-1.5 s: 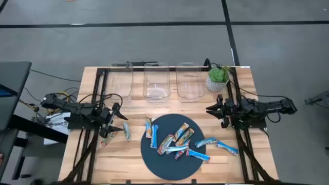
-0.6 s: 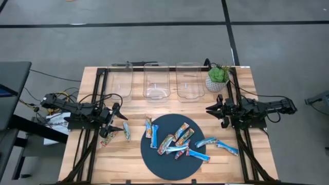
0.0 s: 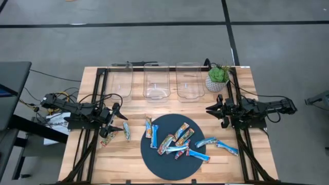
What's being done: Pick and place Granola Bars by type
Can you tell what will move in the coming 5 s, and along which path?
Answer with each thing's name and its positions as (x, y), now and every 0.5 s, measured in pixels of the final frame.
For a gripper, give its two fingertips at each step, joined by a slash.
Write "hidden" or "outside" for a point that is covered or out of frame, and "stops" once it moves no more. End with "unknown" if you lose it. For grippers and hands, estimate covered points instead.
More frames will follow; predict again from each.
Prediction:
robot's left gripper: (128, 120)/(123, 130) (128, 120)/(123, 130) (128, 122)/(123, 128) (128, 123)/(124, 127) (128, 117)/(127, 124) (129, 120)/(131, 128) (127, 123)/(131, 130) (120, 123)/(126, 128) (118, 121)/(126, 125) (122, 127)/(130, 130) (123, 128)/(131, 131)

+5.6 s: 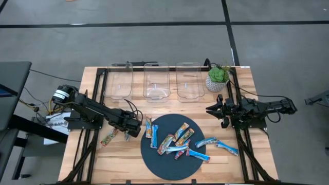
light blue granola bar: (126, 132) (126, 133) (126, 133) (130, 130) (133, 126) (137, 123) (140, 109) (137, 93) (125, 75) (116, 68) hidden
robot's left gripper: (124, 129)/(130, 132) (126, 130)/(129, 131) (127, 130)/(129, 131) (128, 130)/(130, 131) (132, 128)/(133, 129) (140, 117)/(141, 117) (143, 101)/(144, 101) (140, 91)/(142, 91) (124, 68)/(126, 68) (113, 63)/(115, 63) (118, 72)/(119, 73)

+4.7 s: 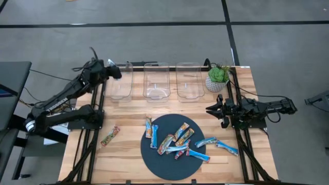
light blue granola bar: (115, 69) hidden hidden hidden hidden hidden (123, 79) stops
robot's left gripper: (114, 66)/(116, 66) (119, 77)/(120, 78) (119, 82)/(119, 84) (120, 81)/(120, 83) (122, 80)/(122, 82) (122, 76)/(122, 78) (122, 75)/(122, 79) (121, 72)/(122, 76) (123, 76)/(125, 79) (131, 94)/(133, 96) (133, 111)/(134, 113)

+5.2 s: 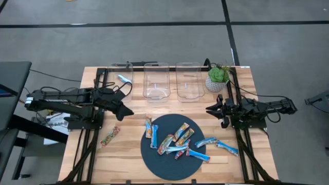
orange and blue granola bar: (149, 127) (149, 127) (149, 127) (149, 127) (149, 127) (149, 127) (149, 127) (147, 127) (147, 127) (149, 125) (153, 115)
robot's left gripper: (133, 112)/(134, 113) (142, 118)/(142, 120) (147, 121)/(149, 123) (146, 118)/(149, 119) (145, 119)/(148, 120) (143, 118)/(150, 120) (145, 120)/(151, 122) (146, 122)/(151, 123) (147, 122)/(149, 123) (150, 118)/(152, 119) (155, 108)/(156, 108)

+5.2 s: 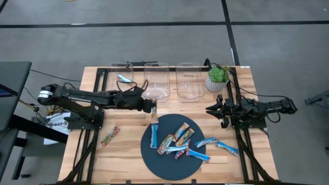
orange and blue granola bar: (154, 110) (147, 98) (137, 86) (119, 75) (114, 75) (116, 80) (119, 82) (121, 83) (120, 84) (119, 84) hidden
robot's left gripper: (154, 104)/(156, 104) (150, 96)/(151, 96) (135, 80)/(137, 80) (113, 70)/(114, 69) (110, 72)/(111, 71) (114, 79)/(116, 77) (117, 82)/(118, 80) (118, 82)/(119, 80) (118, 81)/(120, 80) (119, 81)/(121, 78) (126, 75)/(129, 72)

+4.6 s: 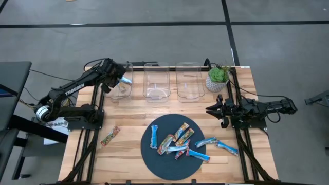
robot's left gripper: (120, 81)/(122, 77) (127, 74)/(130, 71) (142, 74)/(144, 74) (149, 102)/(150, 105) (140, 122)/(140, 126) (135, 126)/(136, 130) (121, 128)/(124, 131) (109, 130)/(112, 133) (108, 130)/(111, 132) (111, 130)/(114, 134) (109, 129)/(115, 135)

